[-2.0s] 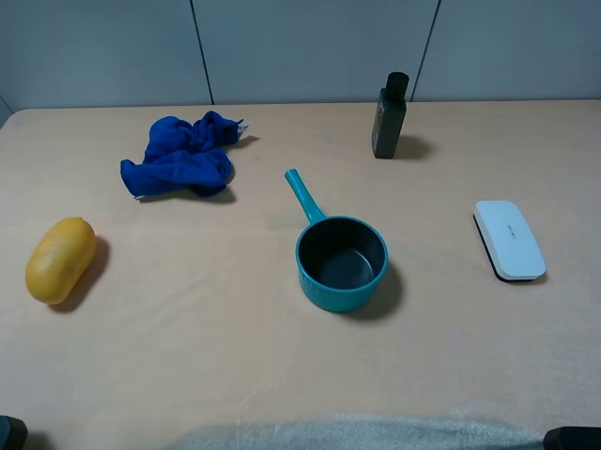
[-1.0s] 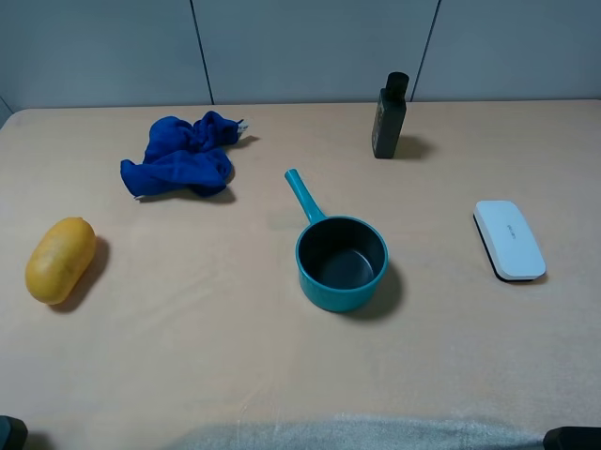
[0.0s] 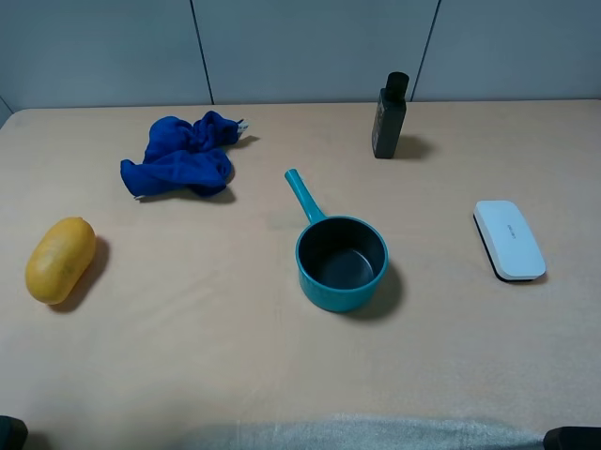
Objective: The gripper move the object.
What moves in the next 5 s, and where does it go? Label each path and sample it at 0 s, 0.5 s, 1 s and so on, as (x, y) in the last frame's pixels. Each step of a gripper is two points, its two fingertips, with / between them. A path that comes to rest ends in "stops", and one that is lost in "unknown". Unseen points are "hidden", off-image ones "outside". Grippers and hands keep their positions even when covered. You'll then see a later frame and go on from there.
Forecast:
yellow mango: (61, 261) (61, 261) (61, 261) (61, 261) (61, 261) (61, 261) (61, 261) (59, 260) (56, 260) (56, 260) (42, 247)
black robot gripper: outside outside outside (0, 218)/(9, 237) (0, 227)/(46, 248) (4, 243)/(77, 264) (22, 263)/(95, 277) (25, 266)/(95, 280) (28, 263)/(85, 277) (28, 263)/(85, 277) (13, 251)/(75, 264)

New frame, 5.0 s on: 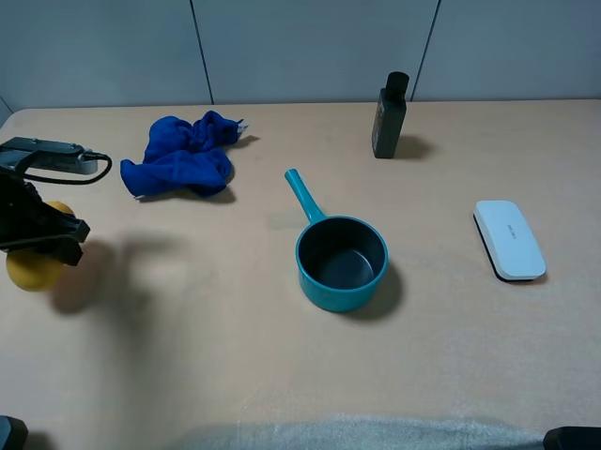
yellow mango: (42, 247) (28, 248) (31, 223) (50, 181) (81, 141) (159, 105) (230, 98) (281, 103) (313, 118) (324, 128) (331, 132)
black robot gripper: (13, 251)/(75, 264) (1, 250)/(68, 264) (0, 224)/(73, 239) (16, 181)/(93, 197) (48, 140)/(124, 158) (135, 100)/(198, 122) (208, 94)/(262, 113) (262, 100)/(309, 114) (294, 115)/(337, 124) (306, 126)/(348, 133) (313, 132)/(354, 138)

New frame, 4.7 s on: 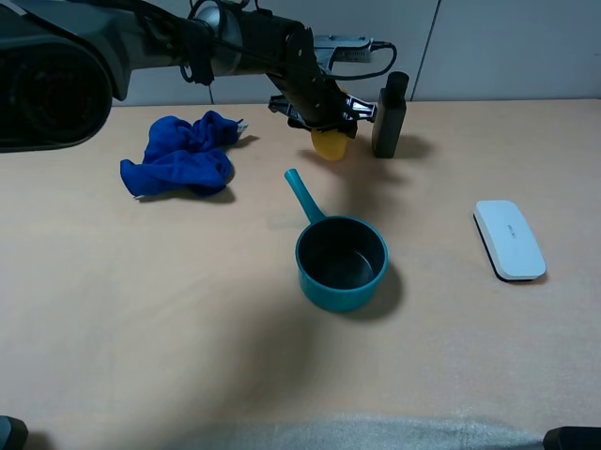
yellow mango: (330, 132) (333, 133) (336, 133) (338, 135) (338, 139) stops
black robot gripper: (312, 130)/(352, 137) (314, 133)/(355, 139) (315, 136)/(358, 141) (308, 133)/(360, 139) (302, 128)/(359, 134) (292, 123)/(353, 130) (260, 110)/(327, 120) (226, 74)/(299, 92) (197, 26)/(275, 49) (113, 21)/(197, 56) (8, 58)/(71, 99)

